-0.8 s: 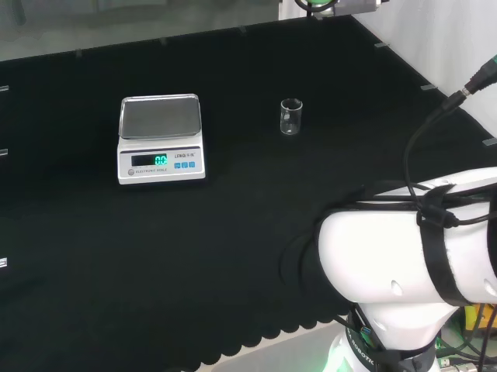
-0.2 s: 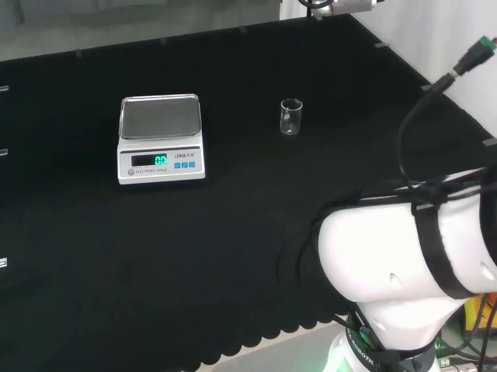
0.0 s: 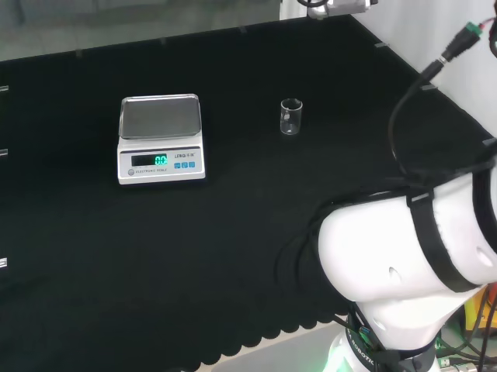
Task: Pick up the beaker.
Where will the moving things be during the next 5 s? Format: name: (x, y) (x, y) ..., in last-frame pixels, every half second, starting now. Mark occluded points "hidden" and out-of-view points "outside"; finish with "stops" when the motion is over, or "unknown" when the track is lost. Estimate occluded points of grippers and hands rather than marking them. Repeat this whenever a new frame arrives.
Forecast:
robot's hand: outside outside outside (240, 17) (248, 37) (266, 65) (275, 81) (280, 95) (283, 101) (289, 109) (290, 108)

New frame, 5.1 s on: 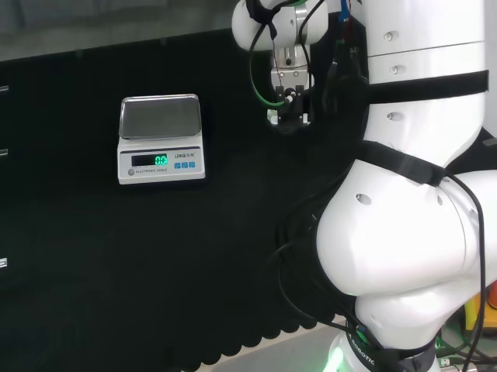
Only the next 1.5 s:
clear glass beaker: (288, 117) (284, 114) (280, 108) (275, 96)
robot's hand: (289, 109) (285, 109) (280, 102) (276, 92)

